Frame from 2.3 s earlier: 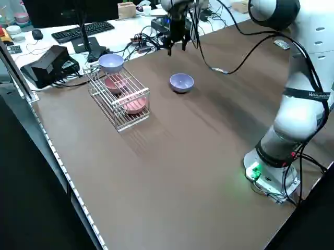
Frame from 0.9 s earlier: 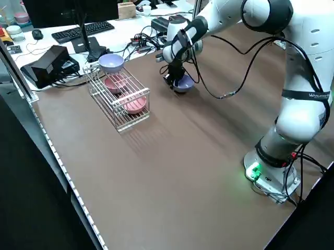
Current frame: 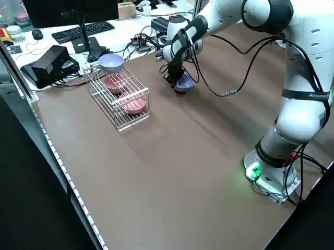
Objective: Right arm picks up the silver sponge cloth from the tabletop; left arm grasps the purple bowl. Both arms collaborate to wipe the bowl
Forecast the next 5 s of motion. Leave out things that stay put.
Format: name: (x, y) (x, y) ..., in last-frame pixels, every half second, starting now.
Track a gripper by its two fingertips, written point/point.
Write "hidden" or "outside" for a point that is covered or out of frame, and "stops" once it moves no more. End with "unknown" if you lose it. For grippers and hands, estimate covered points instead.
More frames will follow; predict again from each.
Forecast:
purple bowl: (182, 83) (192, 73) (201, 64) (230, 54) (242, 54) (245, 58) (246, 60) stops
black robot gripper: (173, 87)/(175, 86) (183, 78)/(185, 77) (193, 69)/(195, 67) (223, 61)/(225, 59) (236, 60)/(237, 58) (239, 64)/(240, 62) (241, 66)/(242, 64) stops

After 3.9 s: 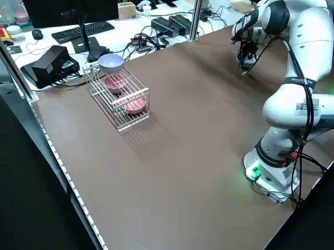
purple bowl: (246, 60) (246, 60) (247, 60) (247, 60) (246, 60) (245, 60) (243, 59) (242, 57) (224, 56) (203, 62) (182, 78)
black robot gripper: (241, 66)/(242, 64) (241, 66)/(242, 64) (241, 66)/(243, 64) (241, 66)/(243, 64) (240, 65)/(242, 63) (239, 65)/(241, 63) (238, 64)/(239, 62) (236, 63)/(238, 61) (217, 60)/(219, 58) (194, 64)/(196, 63) (171, 76)/(175, 74)

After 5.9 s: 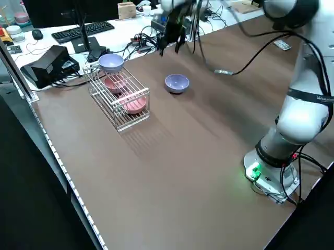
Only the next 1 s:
black robot gripper: (161, 56)/(176, 53) (166, 41)/(182, 37) (171, 25)/(188, 22)

